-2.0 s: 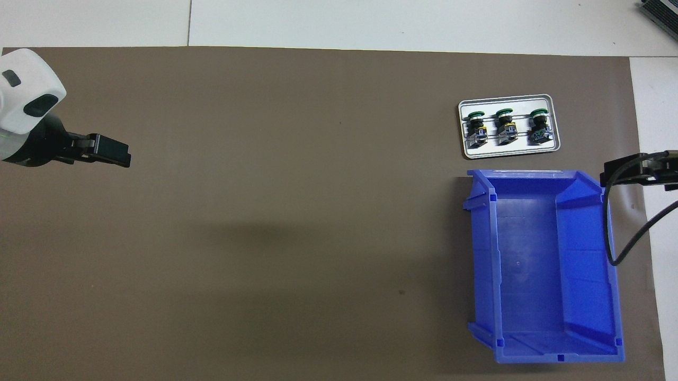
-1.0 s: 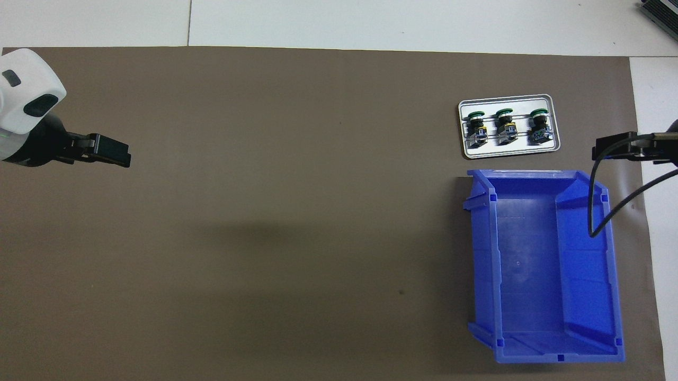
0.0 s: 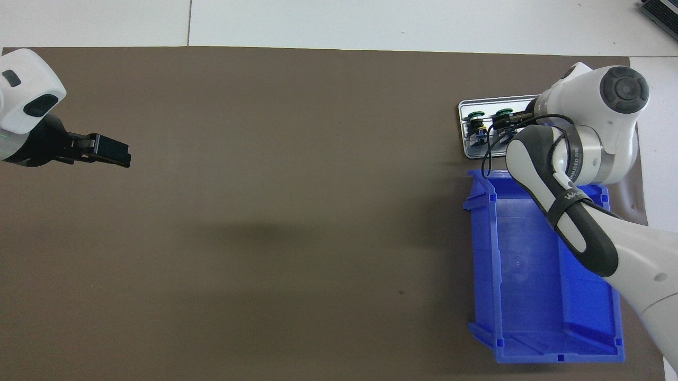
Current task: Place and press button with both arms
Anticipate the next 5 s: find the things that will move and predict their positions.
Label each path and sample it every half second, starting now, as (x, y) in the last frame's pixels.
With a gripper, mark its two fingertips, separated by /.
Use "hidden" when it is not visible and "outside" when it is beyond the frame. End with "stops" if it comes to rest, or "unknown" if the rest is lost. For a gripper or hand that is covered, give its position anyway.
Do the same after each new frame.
green push button: (506, 127) (506, 127) (509, 120) (528, 93) hidden hidden hidden (297, 205) stops
robot's left gripper: (124, 159)/(71, 157) (124, 159)/(71, 157) (124, 159)/(71, 157) (124, 159)/(71, 157) (124, 159)/(71, 157) (124, 159)/(71, 157) (124, 159)/(71, 157) (127, 160)/(74, 158) (132, 161)/(79, 157) (185, 171)/(138, 150) (272, 197)/(245, 161)
robot's right gripper: (534, 121)/(498, 125) (519, 128)/(498, 131) (512, 124)/(500, 125) (535, 96)/(523, 90) (465, 123)/(458, 110) (368, 165)/(365, 151) (301, 205)/(298, 192) (294, 213)/(292, 201) (297, 223)/(288, 187) (379, 174)/(356, 135) (520, 133)/(480, 106)

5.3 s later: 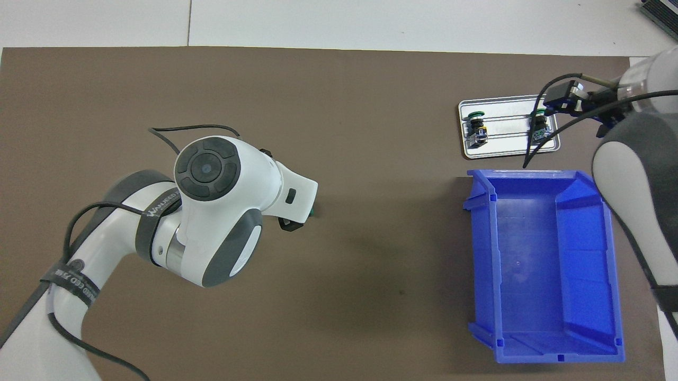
green push button: (296, 210) hidden hidden hidden hidden (296, 208) (297, 205) (297, 203) (298, 184) (288, 164) (265, 147)
robot's left gripper: (293, 208)/(275, 169) (305, 221)/(293, 184) (302, 215)/(291, 182) (300, 216)/(290, 185) (304, 213)/(294, 185) (306, 213)/(297, 188) (304, 205)/(299, 192) (301, 201)/(296, 188) (308, 184)/(302, 172) (306, 163)/(297, 151) (278, 151)/(270, 140)
robot's right gripper: (593, 130)/(545, 111) (661, 154)/(604, 132) (663, 191)/(605, 176) (633, 184)/(575, 182) (637, 176)/(578, 175) (644, 179)/(585, 176) (639, 184)/(581, 180) stops

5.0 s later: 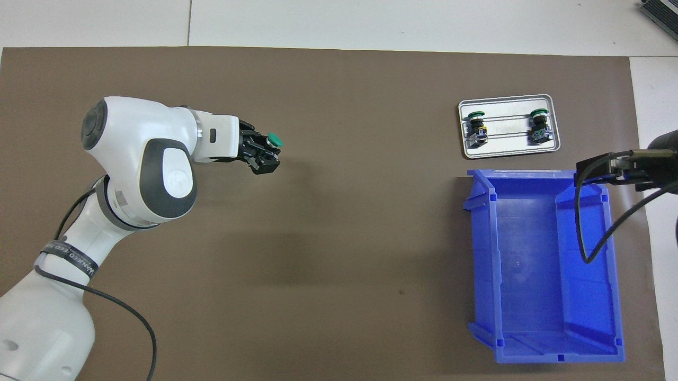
green push button: (267, 147) (248, 150) (250, 173) (255, 193) (254, 205) (250, 218) (250, 231) (253, 234) (257, 238) (258, 241) (256, 244)
robot's left gripper: (280, 151)/(272, 140) (256, 153)/(251, 141) (263, 175)/(258, 162) (271, 199)/(266, 185) (263, 211)/(259, 197) (258, 220)/(255, 206) (261, 237)/(259, 223) (265, 239)/(264, 225) (268, 243)/(266, 229) (267, 249)/(264, 227) (268, 254)/(266, 226)

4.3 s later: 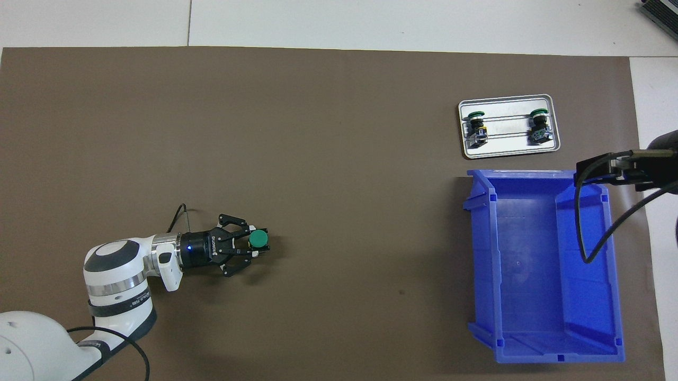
robot's left gripper: (268, 245)/(266, 229) (267, 252)/(264, 227) (267, 249)/(265, 219) (247, 180)/(249, 153) (244, 121)/(242, 106) (216, 151)/(201, 138) (213, 208)/(178, 201) (248, 255)/(237, 254) (249, 246)/(248, 246) stops

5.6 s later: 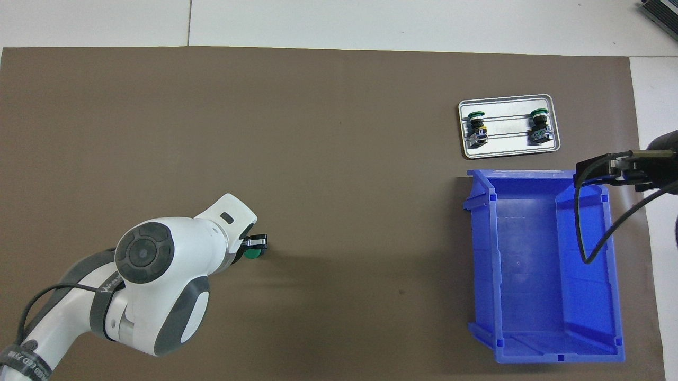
robot's left gripper: (251, 239)/(250, 239) (169, 194)/(168, 194) (50, 195)/(42, 195) (93, 172)/(64, 172) (116, 170)/(59, 171) (98, 167)/(41, 170) (92, 167)/(34, 168) (77, 168)/(19, 168) stops
robot's right gripper: (635, 185)/(578, 181) (607, 180)/(549, 178) (438, 198)/(387, 187) (295, 248)/(249, 239) (283, 247)/(243, 243) (275, 251)/(236, 249) (275, 249)/(236, 251) (271, 250)/(247, 252) (270, 234)/(253, 235) (373, 174)/(353, 172) (522, 172)/(501, 171)

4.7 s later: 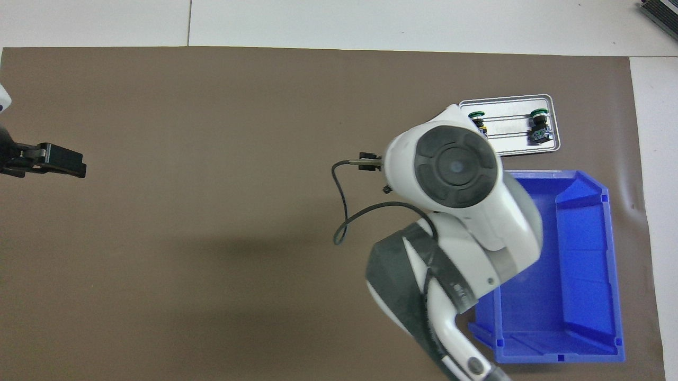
green push button: hidden (550, 178) (535, 204) (524, 224) stops
robot's right gripper: (432, 163)/(412, 161) (545, 181)/(525, 182) (533, 218)/(516, 218) (529, 229)/(508, 229) (576, 202)/(532, 202) (635, 184)/(580, 178) outside/(631, 170) (669, 176)/(606, 167) (635, 181)/(574, 176) (642, 182)/(584, 175) (653, 180)/(594, 176)

